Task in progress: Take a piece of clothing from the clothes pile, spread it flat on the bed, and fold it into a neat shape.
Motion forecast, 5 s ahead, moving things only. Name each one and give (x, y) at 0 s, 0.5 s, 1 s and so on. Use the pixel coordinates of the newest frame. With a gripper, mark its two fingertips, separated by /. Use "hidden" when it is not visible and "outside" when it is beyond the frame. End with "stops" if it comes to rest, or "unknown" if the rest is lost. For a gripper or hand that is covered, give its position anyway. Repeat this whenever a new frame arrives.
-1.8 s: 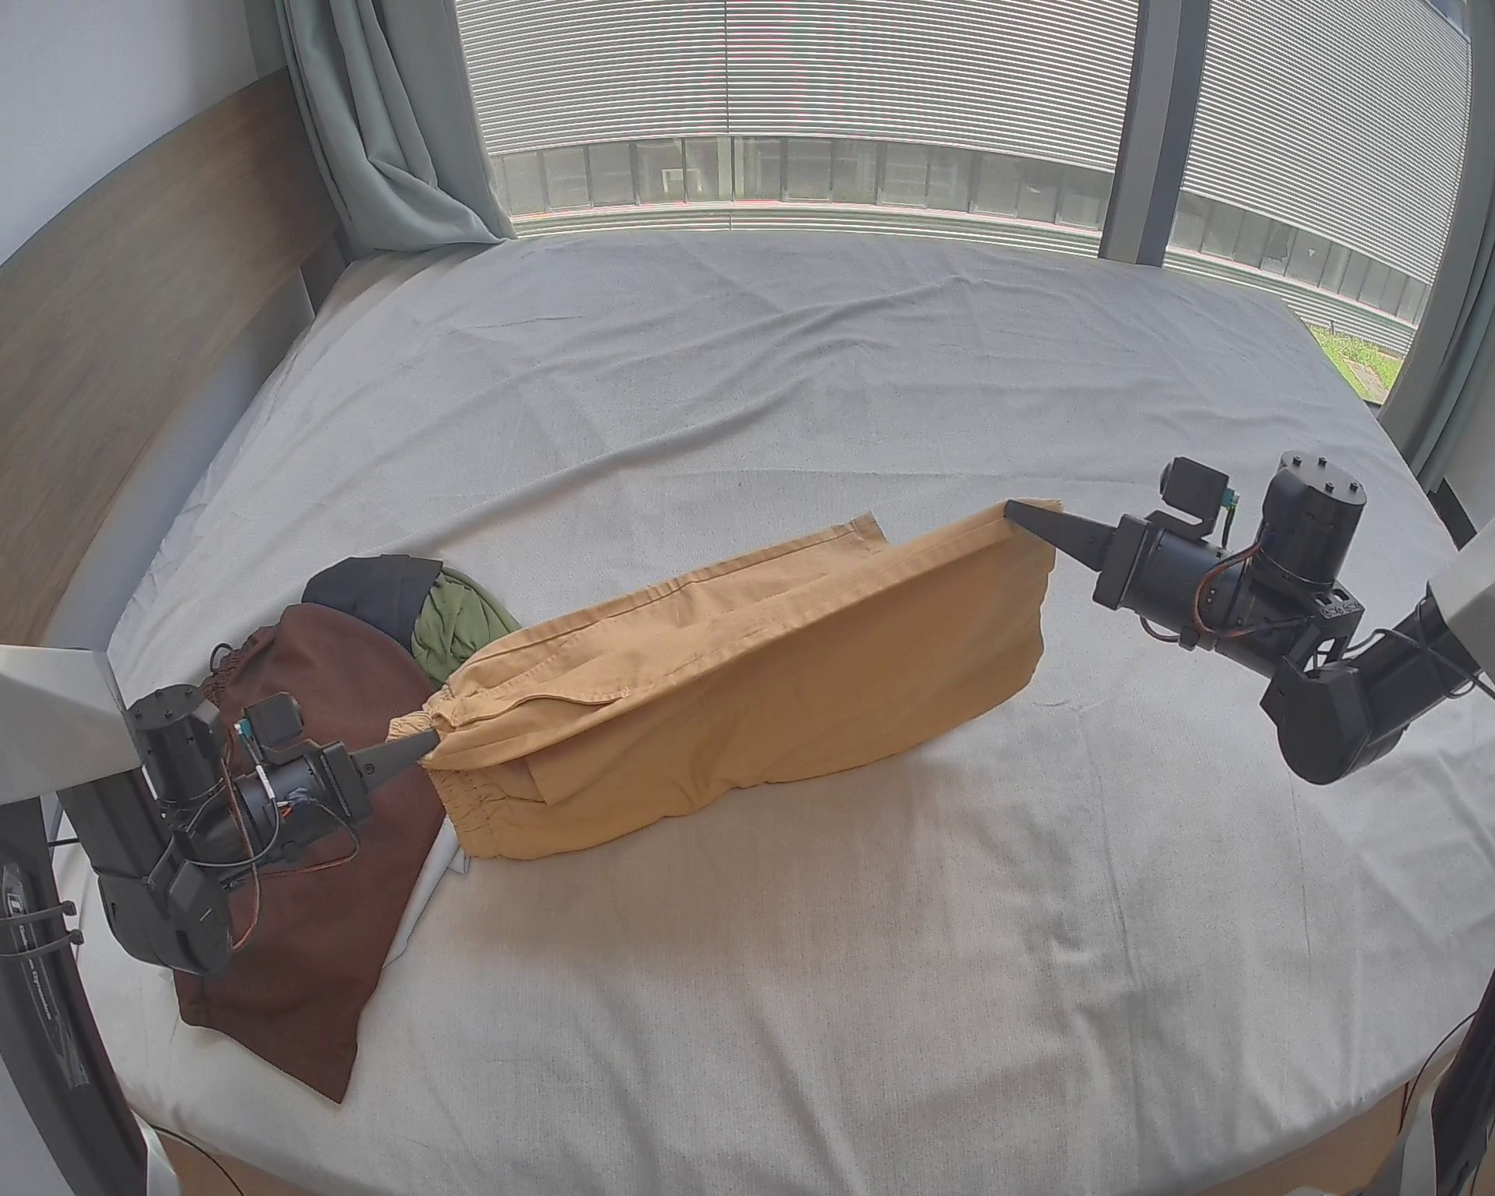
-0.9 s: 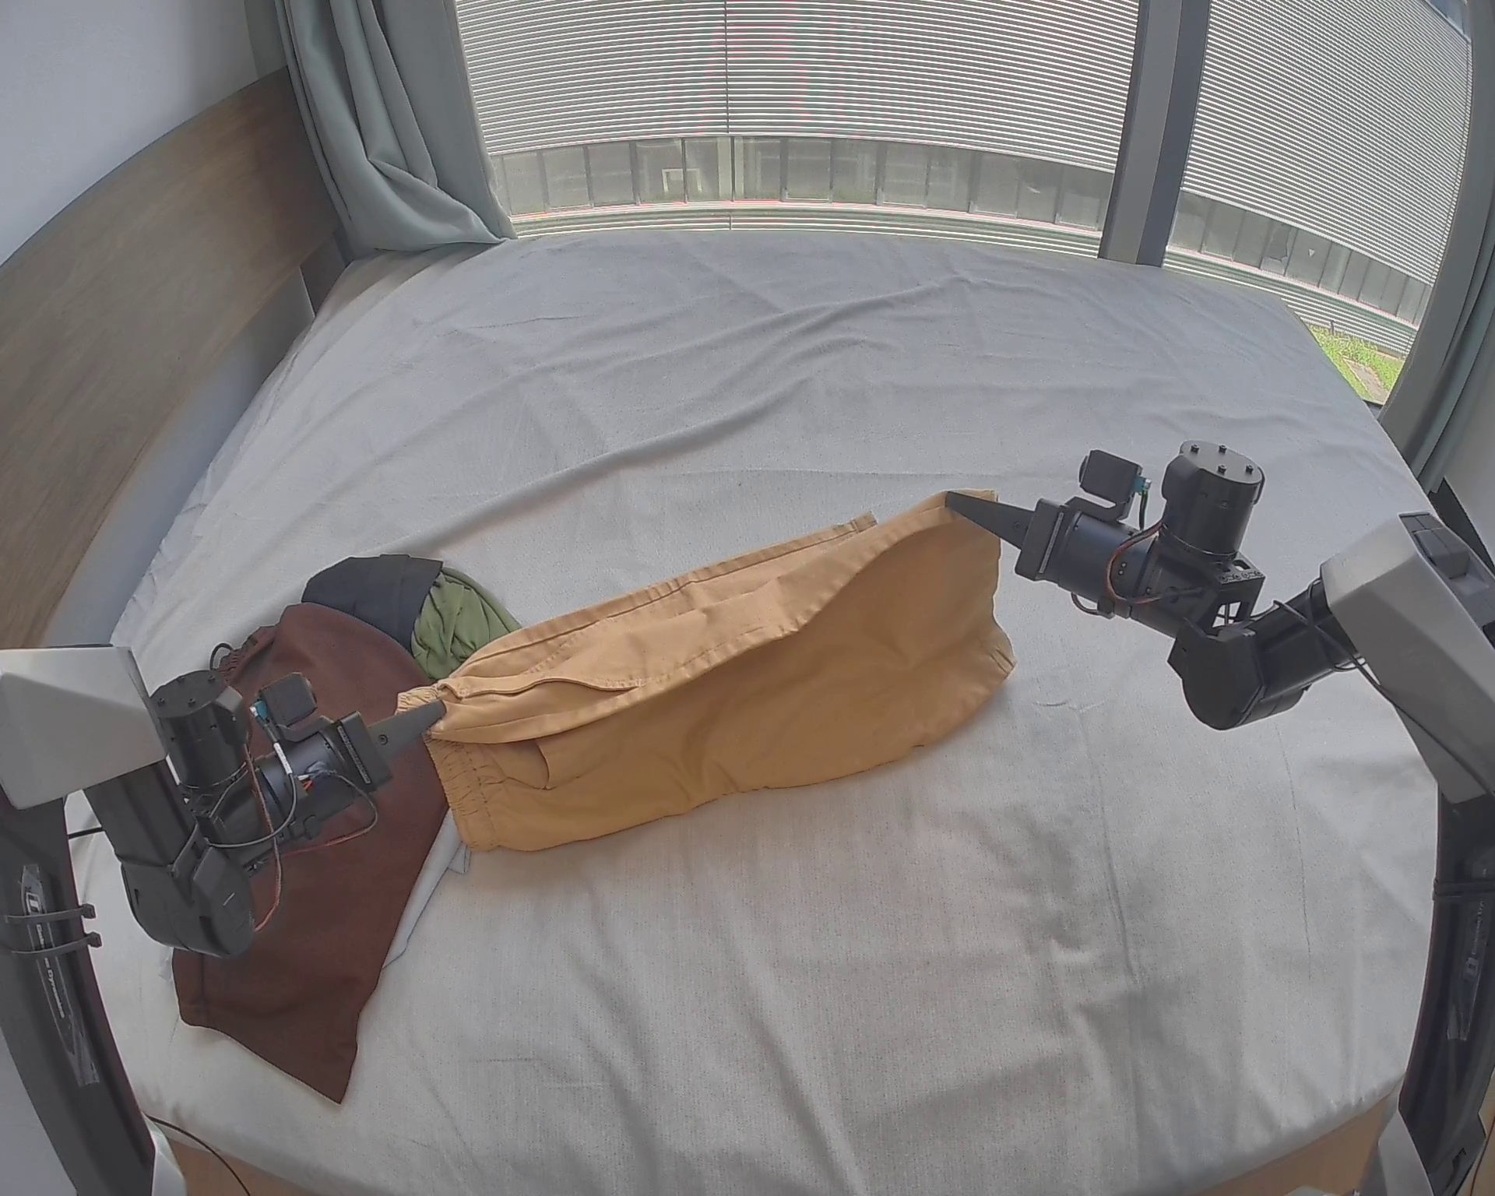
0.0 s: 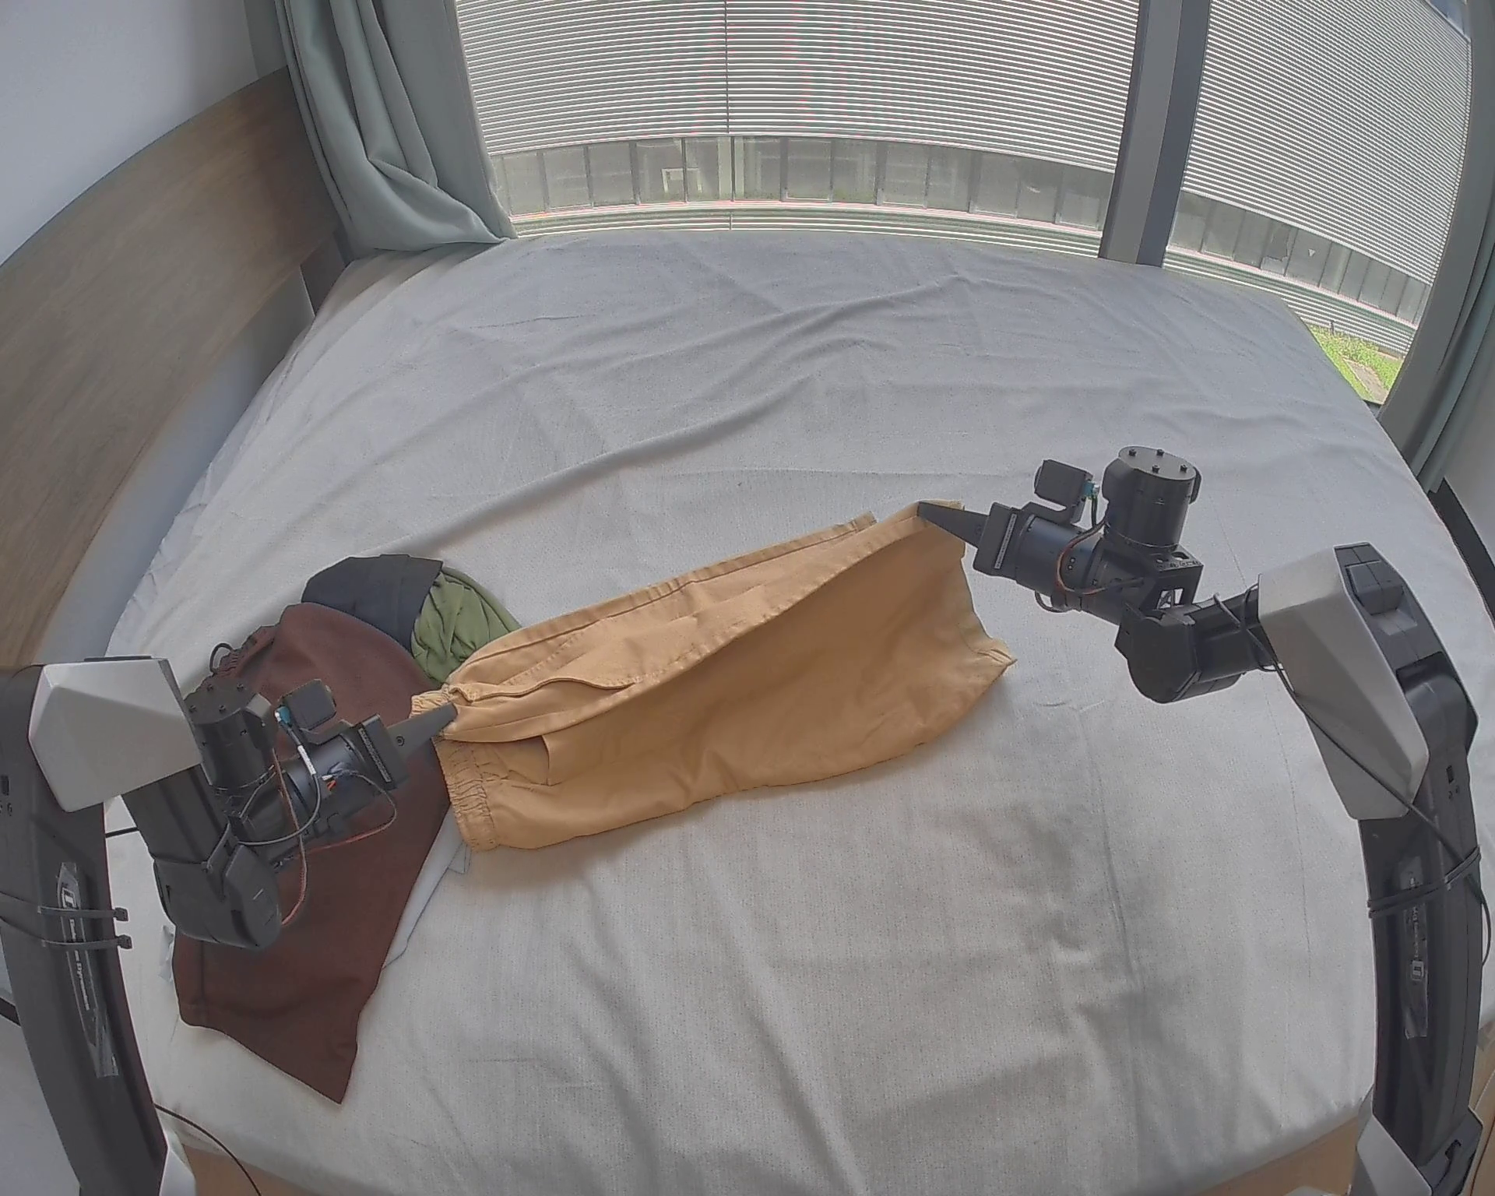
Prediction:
robot's left gripper: (450, 714)/(453, 712) (420, 705)/(460, 673) (419, 694)/(460, 662) (424, 670)/(469, 644) (443, 663)/(494, 646) (469, 689)/(528, 688) stops
robot's right gripper: (923, 507)/(926, 507) (882, 498)/(934, 509) (864, 526)/(920, 537) (854, 568)/(914, 571) (865, 600)/(927, 604) (875, 690)/(939, 692) (872, 730)/(936, 731) (863, 748)/(928, 750) (822, 729)/(888, 735) (778, 718)/(845, 726) (783, 718)/(845, 726)

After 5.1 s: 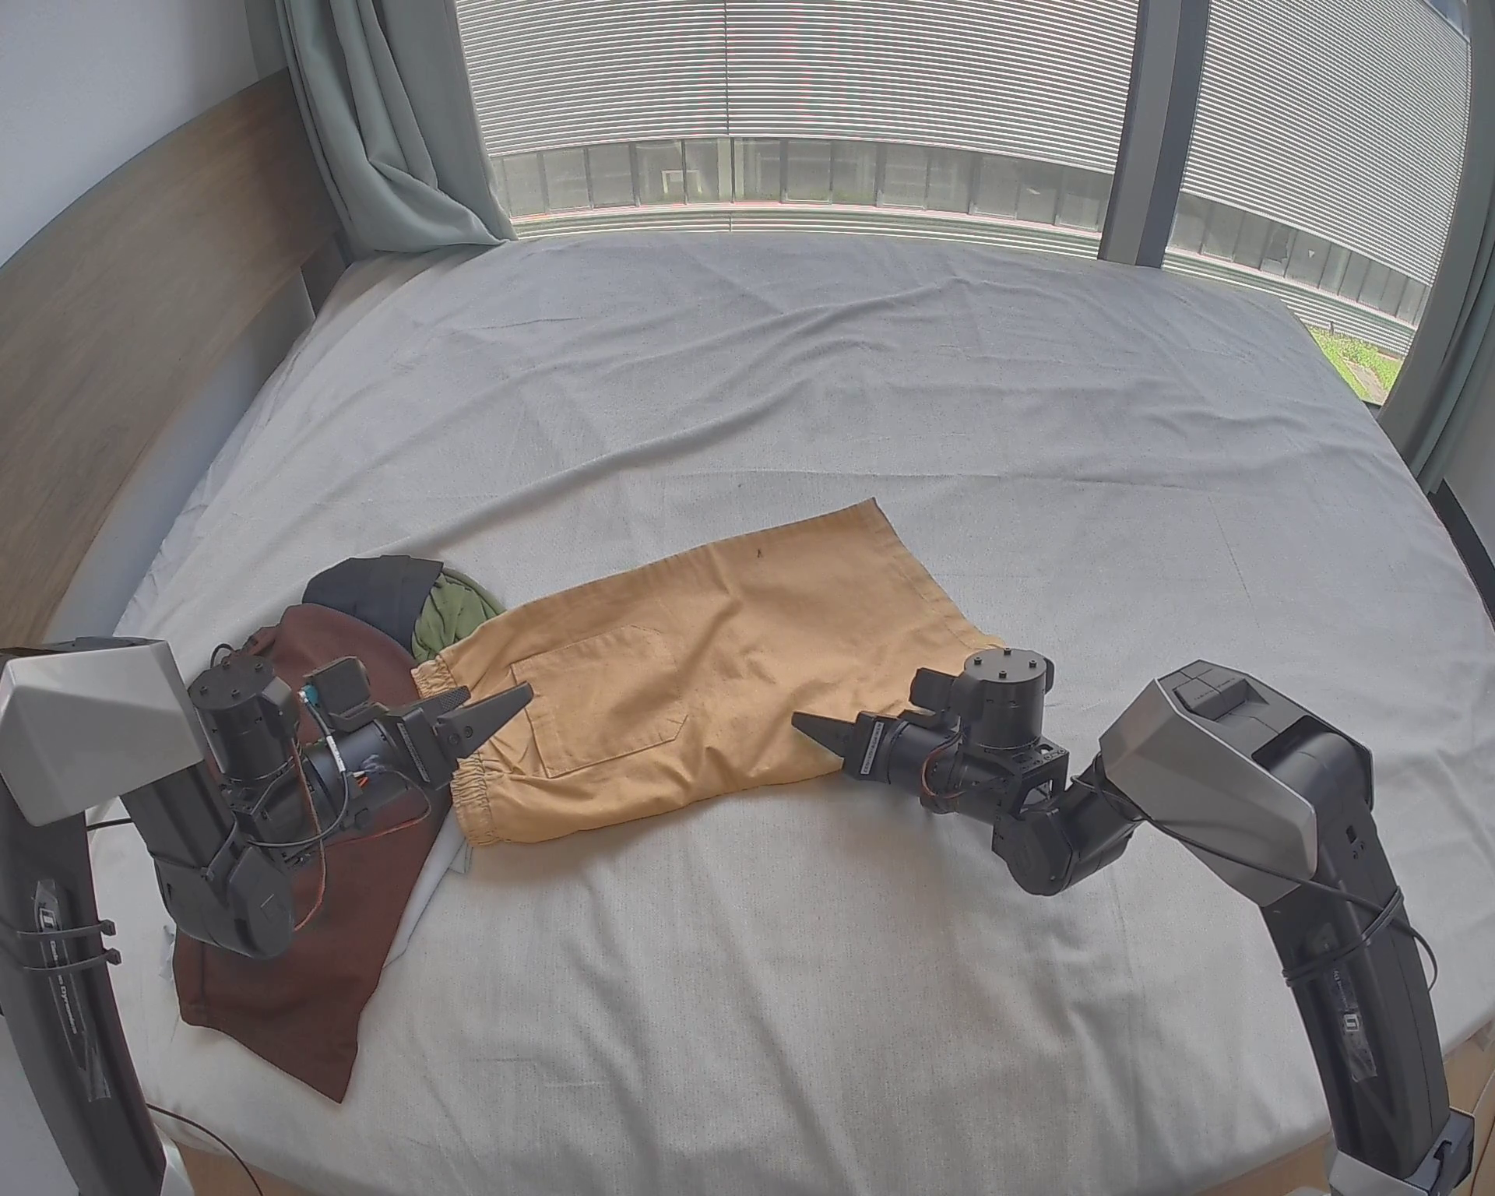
tan shorts: (708, 673) (708, 673) (722, 695) (737, 718) (759, 747) (784, 783) (808, 818) (822, 843) stops
robot's right gripper: (796, 721)/(839, 727) (813, 729)/(818, 729) (822, 755)/(827, 755) (837, 784)/(843, 785) (869, 820)/(874, 821) (902, 858)/(908, 858) (934, 906)/(940, 906) (944, 951)/(951, 951) (908, 963)/(980, 957) (884, 1025)/(980, 1000) (905, 920)/(979, 895)

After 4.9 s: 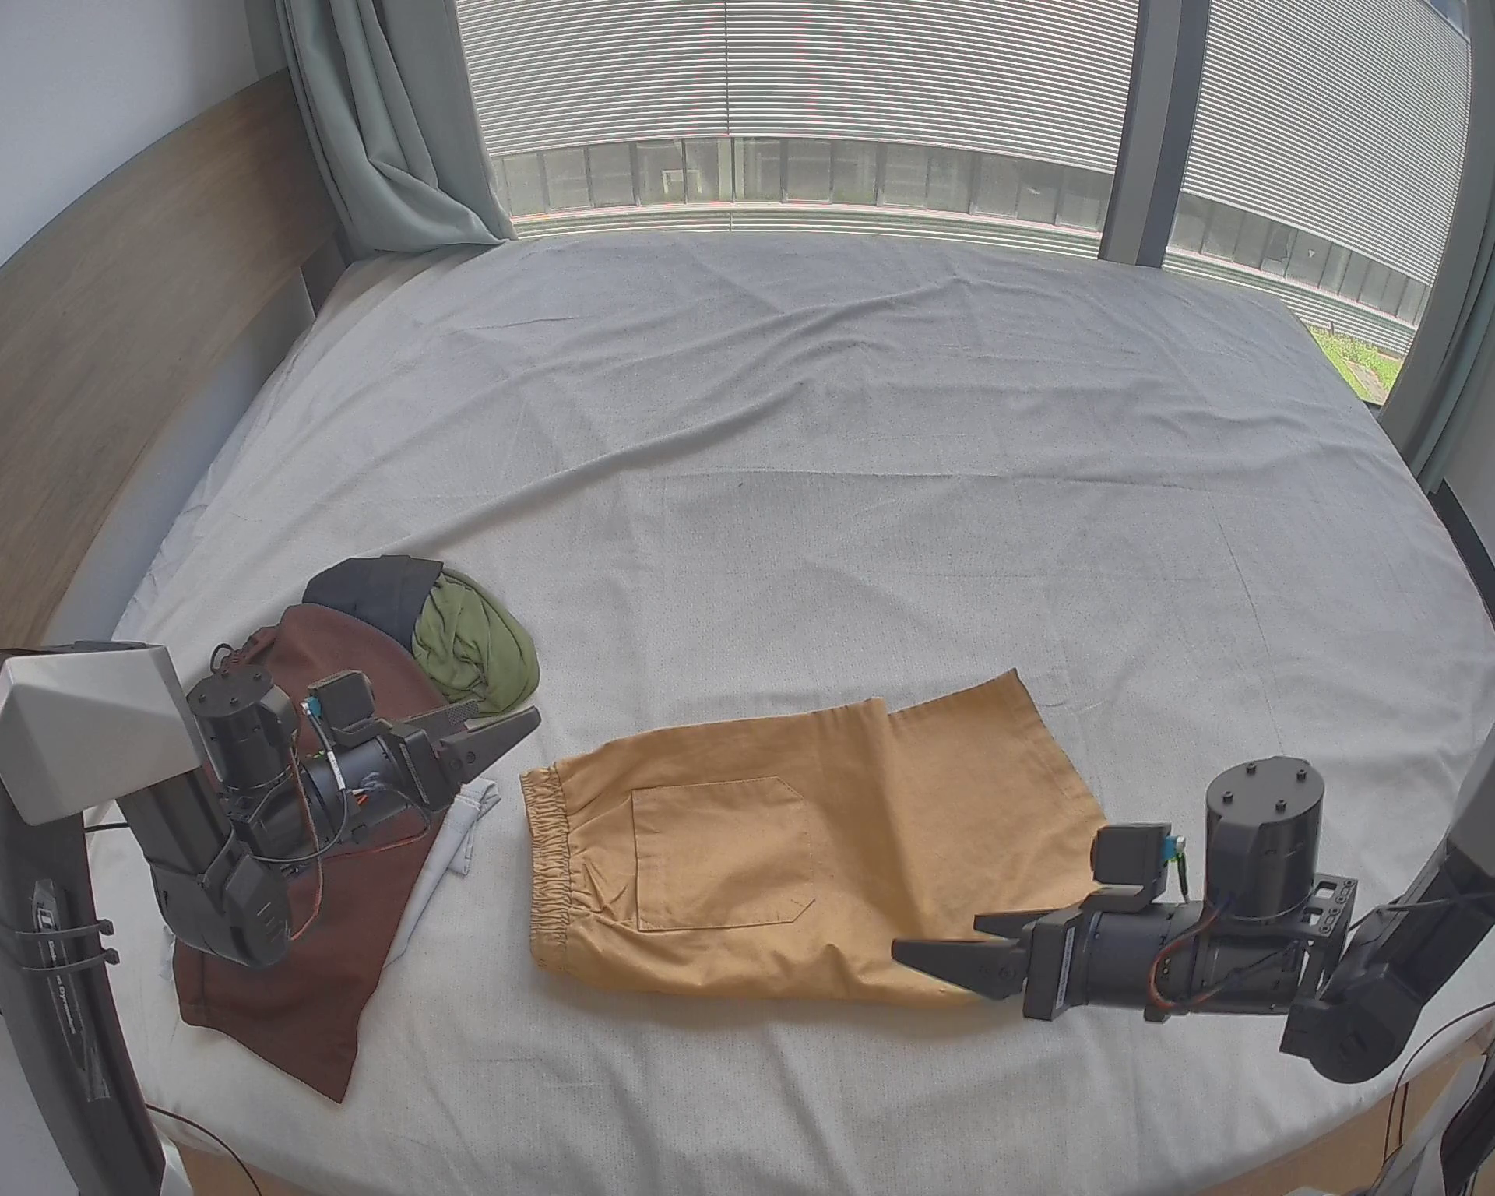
robot's left gripper: (477, 708)/(535, 719) (486, 735)/(541, 749) (491, 803)/(542, 811) (510, 870)/(562, 874) (529, 919)/(583, 922) (550, 947)/(606, 948) (574, 928)/(628, 904) (588, 905)/(644, 878) (586, 903)/(642, 877) (607, 891)/(615, 888) (564, 862)/(572, 861)
robot's right gripper: (894, 945)/(975, 919) (962, 828)/(1017, 810) (977, 819)/(1030, 805) (973, 830)/(1029, 818) stops

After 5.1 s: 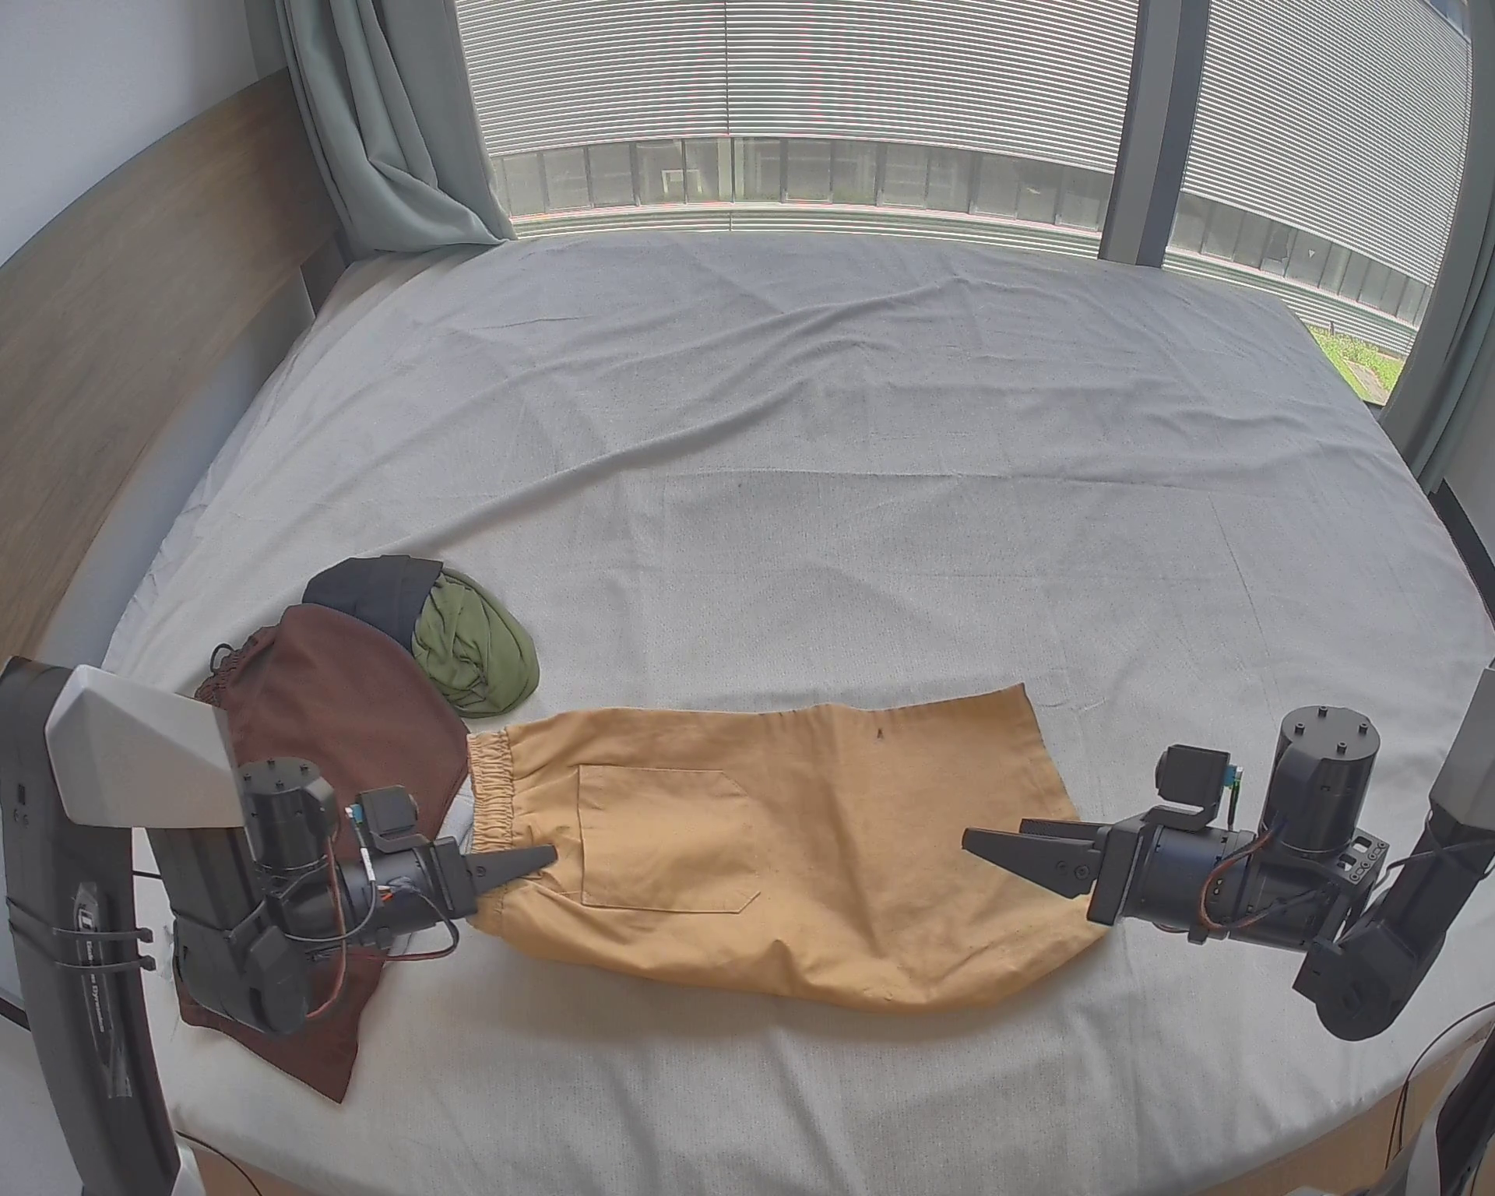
tan shorts: (797, 848) (752, 850) (716, 853) (692, 856) (680, 858) (691, 863) (709, 868) (727, 868) (746, 867) (773, 862) (795, 862)
robot's left gripper: (547, 855)/(553, 854) (488, 827)/(492, 825) (449, 818)/(451, 816) (428, 814)/(430, 812) (412, 814)/(414, 811) (442, 815)/(444, 813) (500, 830)/(505, 830) (546, 846)/(551, 847) (597, 844)/(603, 844) (660, 826)/(667, 826) (712, 811)/(719, 810)
robot's right gripper: (968, 833)/(1024, 821) (963, 846)/(1020, 833) (959, 850)/(1017, 837) (961, 850)/(1018, 837) (961, 849)/(1017, 836) (961, 849)/(1017, 836) (961, 848)/(1017, 835) (965, 837)/(1020, 821) (965, 839)/(1020, 823) (973, 826)/(1026, 809) (988, 806)/(1041, 791)

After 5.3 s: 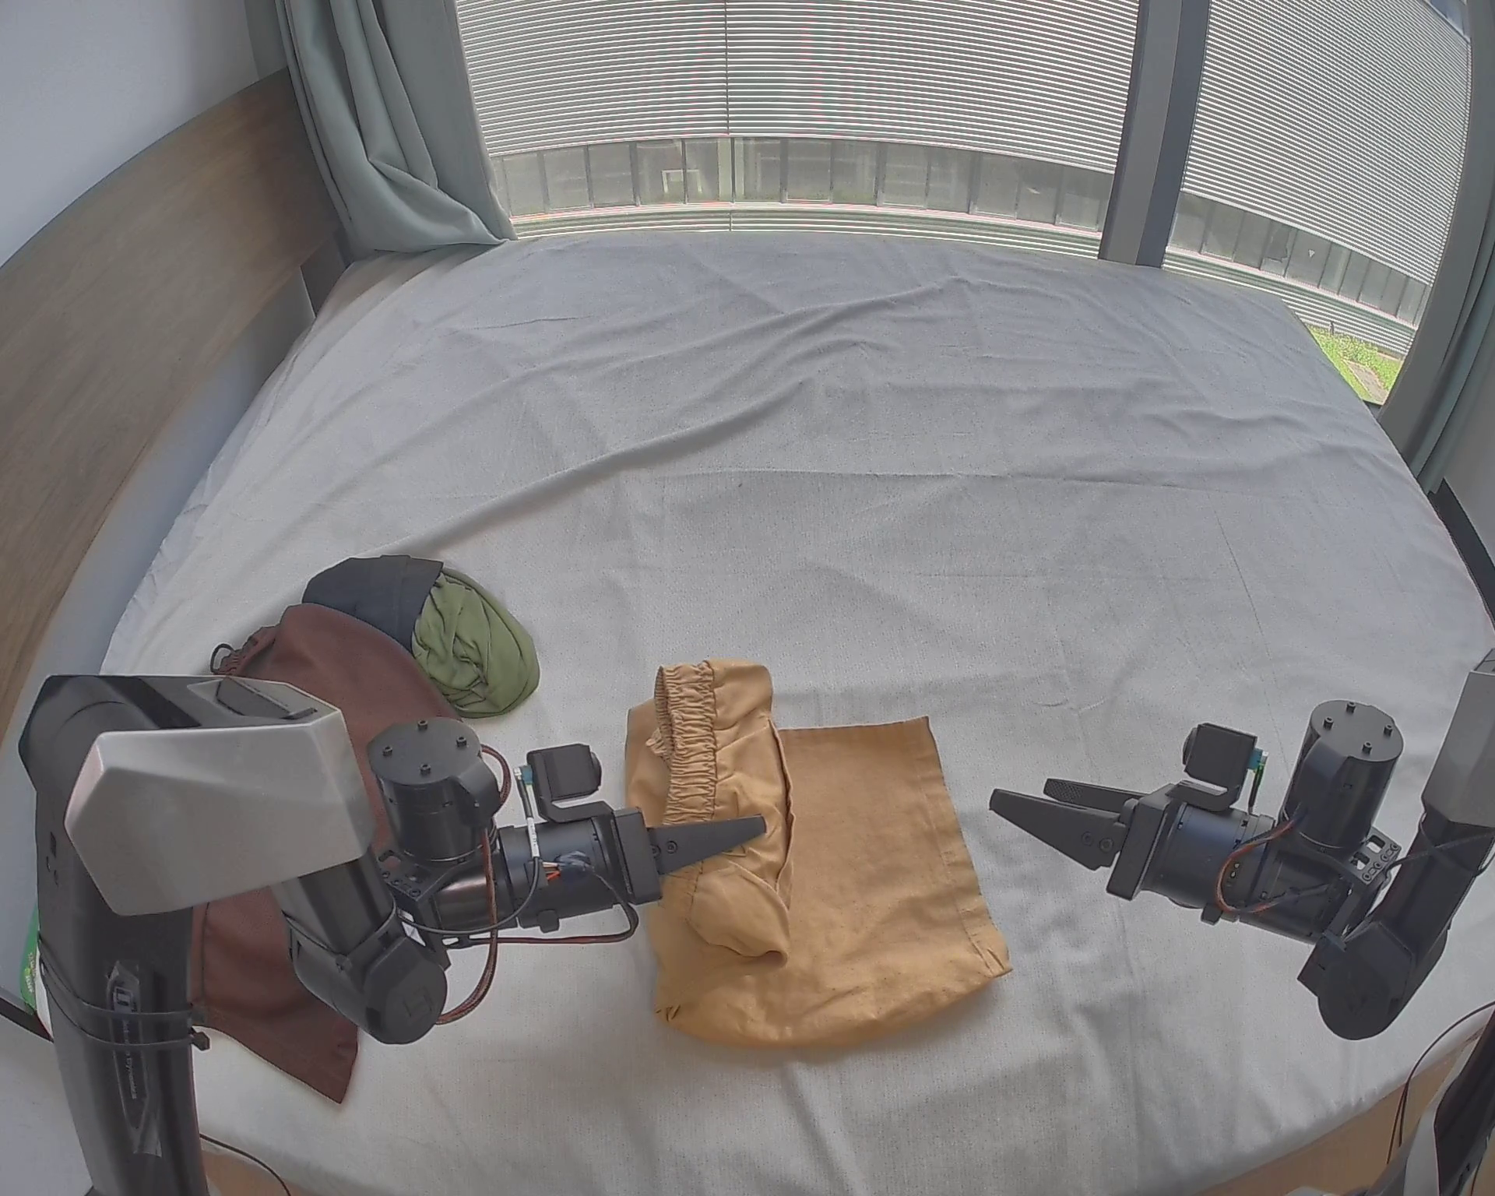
tan shorts: (806, 867) (814, 873) (822, 879) (829, 885) stops
robot's left gripper: (754, 828)/(761, 827) (800, 837)/(807, 835) (838, 872)/(845, 871) (825, 867)/(879, 859) (799, 874)/(861, 882) (718, 838)/(778, 842) (594, 784)/(642, 795) (489, 772)/(534, 794) (436, 783)/(494, 835) (437, 791)/(499, 879) (440, 793)/(500, 883)
robot's right gripper: (997, 795)/(1049, 782) (1003, 783)/(1055, 772) (1009, 769)/(1061, 761) (1010, 766)/(1061, 758) (1006, 774)/(1058, 765) (988, 799)/(1041, 788) (964, 817)/(1018, 803) (956, 826)/(1011, 810) (956, 831)/(1010, 819) (958, 882)/(1014, 874) (966, 934)/(1026, 931)

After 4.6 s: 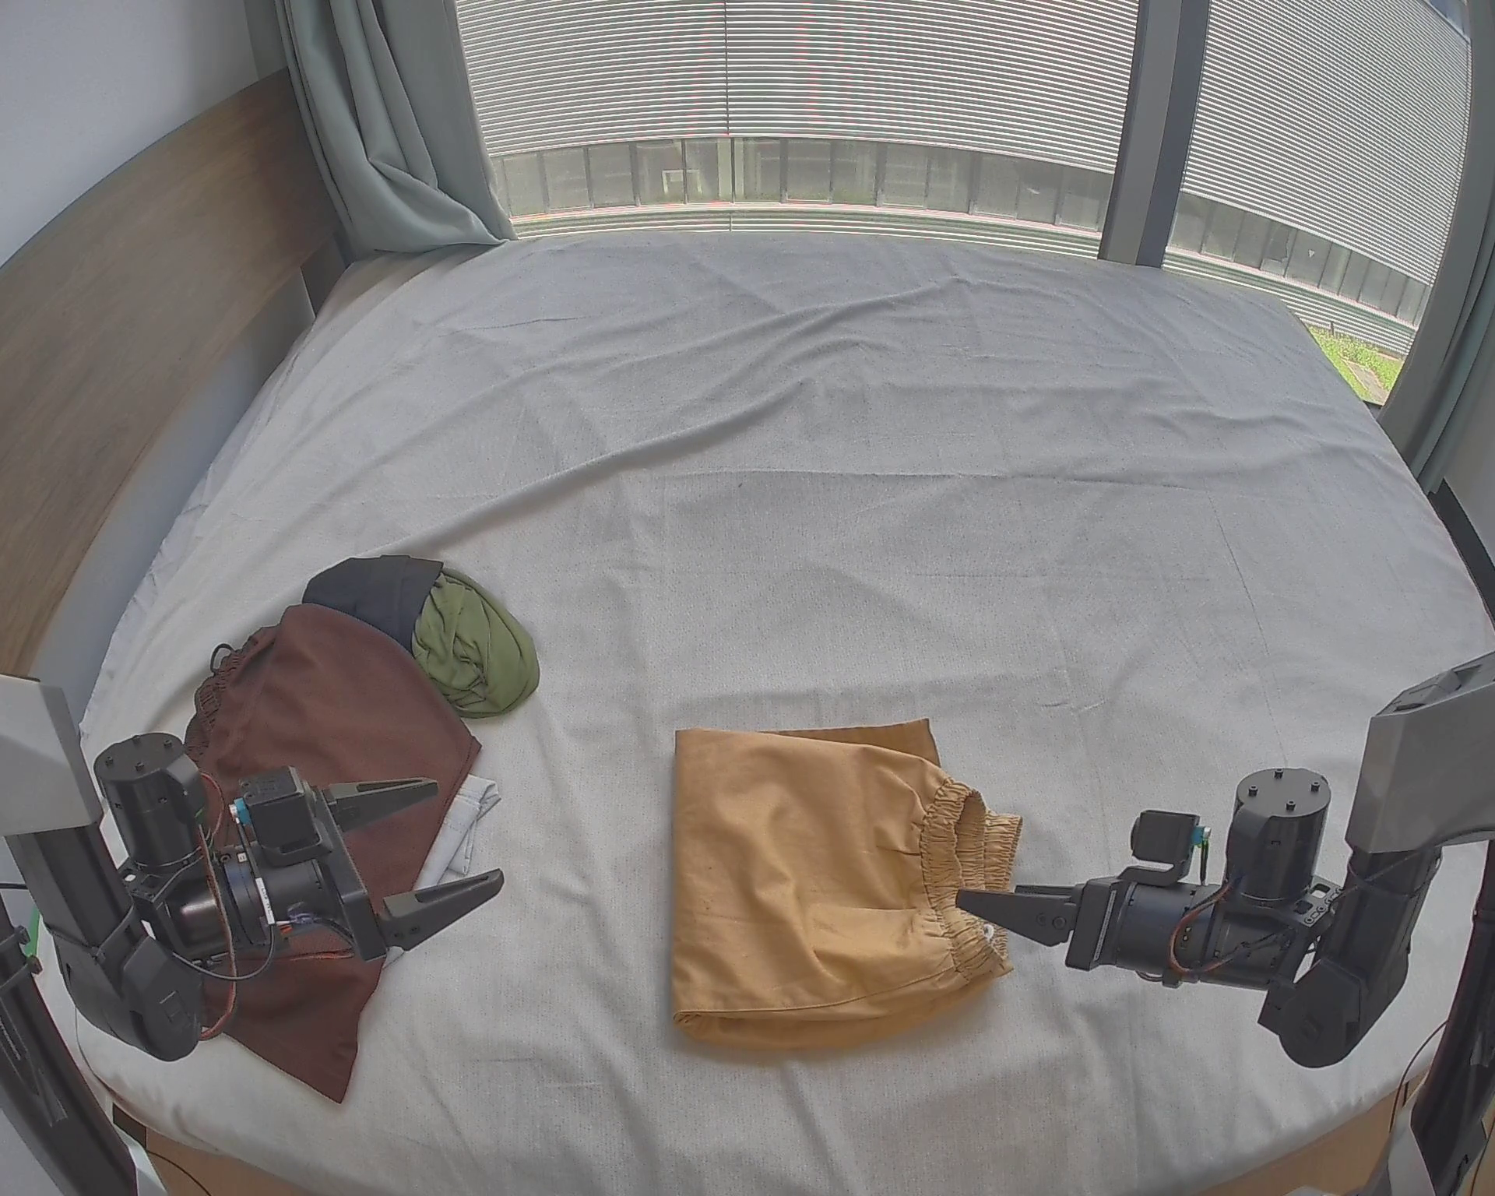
tan shorts: (836, 883) (836, 883) (836, 883) (836, 883) (835, 883) (829, 883) (822, 880) (812, 865) (812, 845) (813, 772) (813, 686)
robot's left gripper: (437, 791)/(498, 879) (440, 793)/(500, 883) (443, 798)/(503, 890) (446, 806)/(505, 901) (447, 807)/(505, 902) (448, 811)/(507, 907) (459, 818)/(516, 916) (463, 822)/(520, 922) stops
robot's right gripper: (961, 892)/(1017, 886) (967, 940)/(1027, 938) (941, 935)/(1001, 947) (898, 928)/(957, 949) (911, 936)/(940, 946) (909, 946)/(924, 950) (887, 930)/(902, 933) (868, 876)/(882, 878) (866, 840)/(878, 841) (860, 724)/(870, 726) (868, 635)/(874, 640)

